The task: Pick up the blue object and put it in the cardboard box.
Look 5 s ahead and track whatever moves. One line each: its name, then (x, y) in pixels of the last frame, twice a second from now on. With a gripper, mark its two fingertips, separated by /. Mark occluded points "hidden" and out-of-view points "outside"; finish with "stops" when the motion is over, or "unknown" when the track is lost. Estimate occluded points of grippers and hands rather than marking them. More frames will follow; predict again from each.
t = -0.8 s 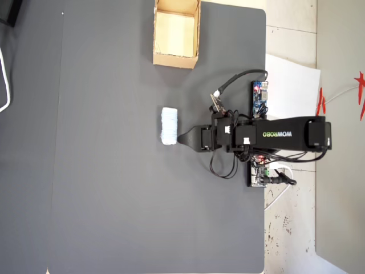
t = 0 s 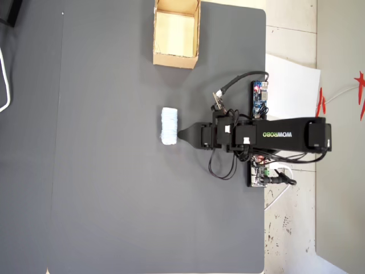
light blue thread spool: (169, 126) (169, 126) (169, 126) (168, 126) (167, 121) (169, 110) (171, 99) (171, 60) (171, 13) (179, 18) (182, 20)
gripper: (182, 135)/(190, 136) (182, 135)/(190, 136) (177, 135)/(188, 135) (165, 129)/(177, 131) (162, 122)/(172, 125) (163, 121)/(170, 122) (166, 99)/(170, 104) (172, 36)/(172, 47) (176, 13)/(176, 32) (162, 52)/(165, 65) (164, 107)/(171, 112)

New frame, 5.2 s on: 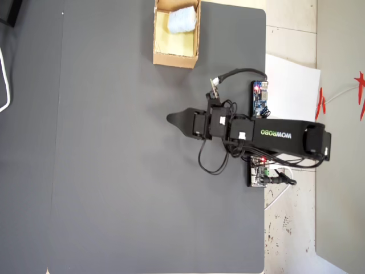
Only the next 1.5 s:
gripper: (168, 118)/(175, 121) (180, 130)/(188, 131) stops

